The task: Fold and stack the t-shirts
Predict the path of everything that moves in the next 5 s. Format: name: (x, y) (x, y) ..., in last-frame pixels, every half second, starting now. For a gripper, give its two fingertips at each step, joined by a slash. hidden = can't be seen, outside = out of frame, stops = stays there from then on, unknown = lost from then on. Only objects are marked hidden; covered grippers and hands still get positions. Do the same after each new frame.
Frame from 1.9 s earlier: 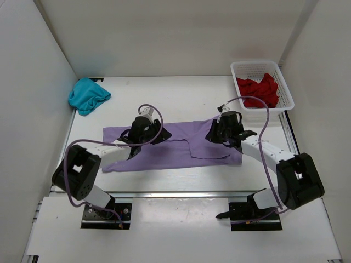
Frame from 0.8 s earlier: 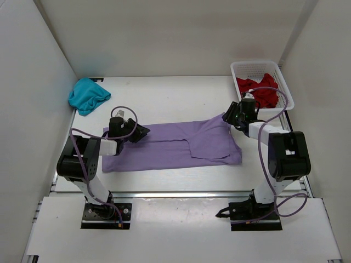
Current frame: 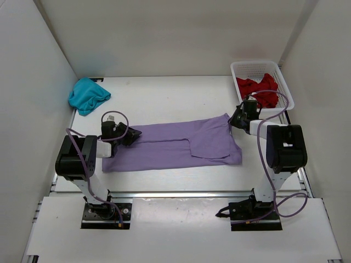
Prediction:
purple t-shirt: (178, 146) (178, 146) (170, 136) (161, 125) (160, 121) (164, 119) (164, 119) (187, 132) (190, 134) stops
robot's left gripper: (139, 136)/(141, 132) (136, 137)/(138, 132) (162, 128)/(166, 126) (163, 144)/(167, 142) (151, 145)/(156, 143) (141, 140)/(146, 138) (143, 141)/(148, 139) (158, 149)/(163, 148) (148, 168)/(156, 167) (154, 177)/(163, 177) (158, 184)/(158, 184)
robot's right gripper: (229, 120)/(229, 120) (229, 120)/(231, 121) (208, 128)/(208, 128) (189, 105)/(189, 105) (177, 72)/(182, 72) (172, 148)/(177, 147) (160, 145)/(160, 145) (206, 146)/(209, 148) (205, 168)/(209, 169) (208, 182)/(210, 183) (205, 192)/(205, 192)

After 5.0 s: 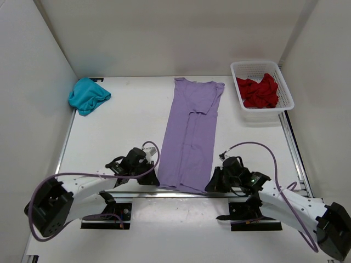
purple t-shirt: (190, 136) (191, 136) (194, 125) (195, 120) (196, 119) (194, 121) (190, 127) (188, 130) stops
robot's left gripper: (159, 184)/(159, 184) (158, 176)/(158, 176) (169, 131)/(169, 131) (172, 122)/(172, 122) (168, 119)/(171, 117) (181, 130)/(183, 129) (168, 154)/(170, 153) (165, 158)/(168, 157) (164, 158)/(167, 157) (166, 152)/(170, 151) (153, 164)/(163, 163)
robot's right gripper: (205, 190)/(205, 190) (206, 175)/(206, 175) (219, 144)/(219, 144) (221, 127)/(221, 127) (218, 119)/(219, 119) (211, 118)/(211, 118) (184, 136)/(184, 136) (178, 143)/(178, 143) (187, 121)/(187, 121) (197, 141)/(197, 141) (209, 162)/(209, 162)

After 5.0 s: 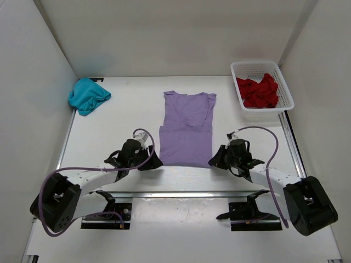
purple t-shirt: (188, 130) (189, 130) (189, 130) (189, 132) (189, 138) (188, 143) (191, 130) (192, 121) (193, 119) (191, 122) (190, 126)
robot's left gripper: (153, 164)/(163, 163) (157, 165)/(165, 163) (159, 166)/(166, 165) (163, 166)/(163, 166) (161, 170)/(161, 170) (156, 176)/(156, 176) (169, 128)/(169, 128) (168, 97)/(168, 97) (166, 94)/(170, 91) (174, 134)/(177, 132) (165, 142)/(170, 140)
robot's right gripper: (209, 162)/(209, 162) (211, 160)/(217, 162) (207, 163)/(211, 164) (209, 164)/(209, 165) (208, 169)/(208, 169) (206, 179)/(206, 179) (216, 137)/(216, 137) (216, 101)/(216, 101) (213, 96)/(215, 96) (205, 135)/(205, 135) (207, 140)/(209, 140)

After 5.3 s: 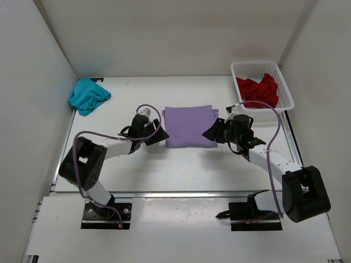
purple t-shirt: (190, 127) (196, 123) (173, 101) (130, 85) (111, 100) (127, 102) (128, 103) (130, 99) (122, 84) (106, 89) (101, 97)
robot's left gripper: (158, 139)/(168, 135) (176, 126)/(178, 125) (187, 93)/(188, 93) (93, 97)/(99, 85) (105, 105)/(111, 92) (120, 119)/(126, 107) (114, 128)/(120, 115) (124, 121)/(124, 120) (118, 70)/(118, 70) (72, 105)/(80, 91) (106, 100)/(116, 88)
robot's right gripper: (203, 134)/(207, 135) (205, 138)/(208, 139) (204, 148)/(207, 148) (201, 152)/(203, 153) (191, 157)/(197, 157) (193, 152)/(197, 152) (194, 153)/(196, 153) (193, 152)/(196, 152) stops

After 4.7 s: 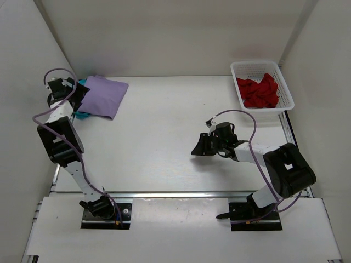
robot's left gripper: (81, 102)/(89, 88) (139, 103)/(152, 96) (154, 120)/(170, 118) (155, 114)/(171, 113) (156, 112)/(173, 112) (163, 110)/(179, 113) (155, 110)/(170, 108) (171, 107)/(175, 107) (164, 132)/(165, 132) (164, 141)/(167, 141) (172, 143)/(175, 143)
robot's right gripper: (191, 153)/(194, 153) (192, 151)/(192, 151) (201, 136)/(201, 136) (208, 110)/(210, 110) (205, 112)/(214, 111) (198, 113)/(214, 110) (201, 108)/(218, 107) (206, 102)/(206, 102) (213, 104)/(213, 104) (231, 92)/(234, 92) (259, 85)/(268, 88)

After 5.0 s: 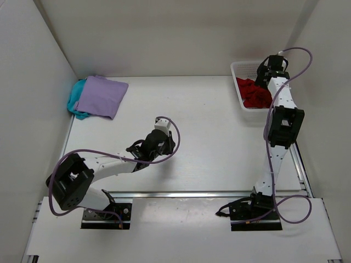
red t-shirt: (259, 92) (259, 92) (259, 92) (255, 88) (229, 81) (190, 133) (188, 141) (181, 125) (174, 108) (132, 72) (152, 119)
robot's left gripper: (172, 143)/(175, 143) (172, 142)/(175, 142) (171, 141)/(174, 142) (167, 139)/(170, 139) (154, 130)/(158, 129) (143, 127)/(147, 126) (149, 142)/(155, 141) (151, 148)/(151, 147) (145, 102)/(145, 102) (83, 56)/(83, 56) (153, 115)/(158, 115)
robot's right gripper: (259, 85)/(268, 88) (262, 89)/(265, 90) (261, 92)/(262, 92) (264, 62)/(264, 62) (220, 35)/(220, 35) (224, 49)/(224, 49) (216, 70)/(216, 70) (222, 66)/(222, 66) (193, 56)/(193, 56) (199, 30)/(199, 30) (231, 82)/(237, 85)

